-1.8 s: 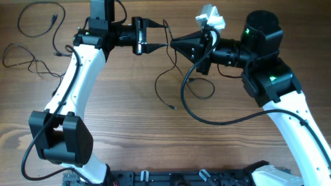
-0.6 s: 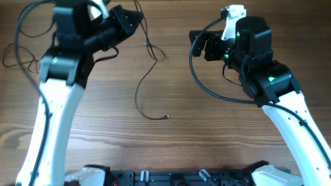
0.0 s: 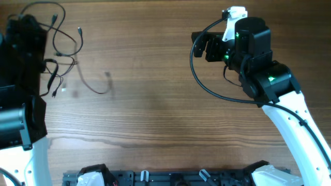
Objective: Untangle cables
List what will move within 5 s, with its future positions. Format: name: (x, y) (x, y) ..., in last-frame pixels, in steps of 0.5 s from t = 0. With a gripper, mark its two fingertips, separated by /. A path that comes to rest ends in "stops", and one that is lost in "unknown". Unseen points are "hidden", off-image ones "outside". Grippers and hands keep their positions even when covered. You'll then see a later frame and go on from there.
black USB cable: (73, 63) (85, 48) (91, 67) (96, 71) (93, 82) (84, 89) (62, 98) (43, 106) stops
robot's left gripper: (31, 17)/(31, 17) outside (55, 34)/(55, 34) (78, 37)/(78, 37) (75, 59)/(76, 59) (38, 77)/(38, 77) outside outside outside (31, 83)/(47, 66) (36, 91)/(57, 83)
robot's right gripper: (194, 35)/(221, 35) (194, 33)/(221, 34) (193, 33)/(221, 34) (191, 32)/(218, 34) (190, 26)/(217, 29) (191, 25)/(217, 28) (193, 24)/(220, 27) (193, 26)/(220, 29) (193, 27)/(220, 30) stops

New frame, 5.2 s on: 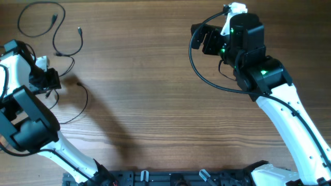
robot's left gripper: (48, 91)/(62, 87) (57, 95)/(67, 93) (68, 95)/(68, 95) (79, 101)/(79, 101) (57, 75)/(82, 76) (30, 72)/(49, 53) (7, 145)/outside (15, 148)/(7, 128) (12, 137)/(12, 137) outside (4, 120)/(6, 100)

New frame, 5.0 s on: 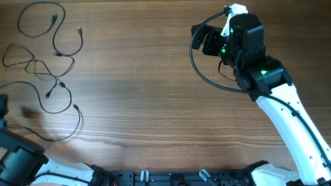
black USB cable: (36, 111) (36, 111) (37, 109) (39, 105) (40, 100) (41, 100) (42, 100) (43, 100) stops
robot's left gripper: (4, 120)/(6, 100) (30, 135)/(34, 112) (28, 137)/(32, 117) (30, 117)/(30, 117) (26, 103)/(26, 103) (21, 113)/(22, 90) (59, 89)/(69, 80) (69, 92)/(71, 90) (83, 96)/(83, 96) (62, 97)/(83, 85) (49, 72)/(64, 56)

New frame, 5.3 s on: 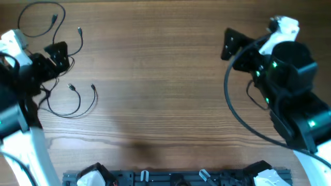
robot's left gripper: (40, 54)/(65, 44) (56, 75)/(85, 71) (63, 84)/(91, 78) (66, 87)/(93, 81) stops
robot's right gripper: (228, 31)/(258, 40) (252, 44)/(283, 55) (241, 43)/(272, 54) (230, 53)/(259, 61) (220, 66)/(249, 72) (217, 72)/(245, 78) (225, 80)/(250, 86) (250, 87)/(272, 95) (249, 90)/(271, 97) (252, 92)/(274, 99) (252, 90)/(274, 97)

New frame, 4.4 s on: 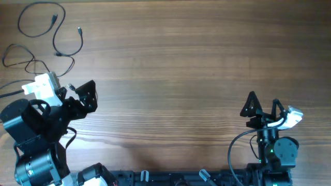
robot's left gripper: (66, 88)/(93, 82) (66, 88)/(93, 82) (66, 88)/(93, 82) (66, 88)/(93, 82) (77, 88)/(105, 85) (83, 110)/(113, 109) (94, 107)/(123, 111) (94, 108)/(123, 112) (98, 101)/(125, 104) (99, 98)/(125, 100) (88, 100)/(113, 97)
robot's right gripper: (252, 92)/(274, 99) (253, 90)/(275, 96) (241, 94)/(269, 94) stops

